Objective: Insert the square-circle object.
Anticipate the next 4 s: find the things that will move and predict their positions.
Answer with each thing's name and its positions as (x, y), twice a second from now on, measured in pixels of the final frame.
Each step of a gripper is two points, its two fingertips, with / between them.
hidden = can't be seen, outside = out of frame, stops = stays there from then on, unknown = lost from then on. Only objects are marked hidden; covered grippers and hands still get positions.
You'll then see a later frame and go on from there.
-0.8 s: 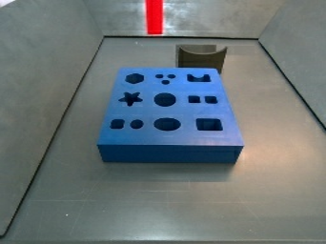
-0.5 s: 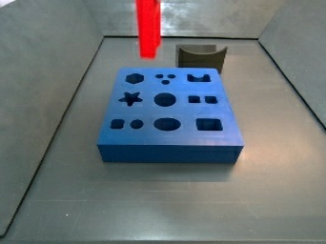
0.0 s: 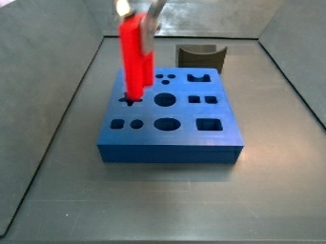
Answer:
red square-circle peg: (137, 56) (135, 63) (133, 70) (132, 76) (112, 92) (117, 96) (122, 103) (125, 112) (126, 117)
white robot gripper: (147, 51)/(129, 46) (142, 59)/(129, 53) (137, 67)/(130, 60) (131, 75)/(130, 67) (108, 91)/(113, 83) (112, 96)/(118, 86) (119, 104)/(123, 94) (123, 113)/(127, 104) (124, 118)/(128, 109)

